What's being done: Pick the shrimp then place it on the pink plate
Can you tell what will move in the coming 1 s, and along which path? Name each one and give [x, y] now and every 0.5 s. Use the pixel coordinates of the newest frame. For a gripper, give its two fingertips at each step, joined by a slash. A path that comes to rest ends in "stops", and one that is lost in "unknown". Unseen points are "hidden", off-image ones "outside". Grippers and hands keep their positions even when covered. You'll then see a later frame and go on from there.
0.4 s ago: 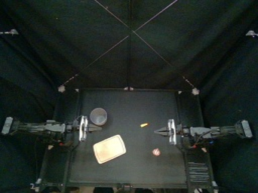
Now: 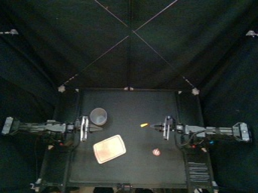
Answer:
right gripper: [150, 127]/[150, 126] [149, 129]/[150, 122] [143, 131]/[145, 122]

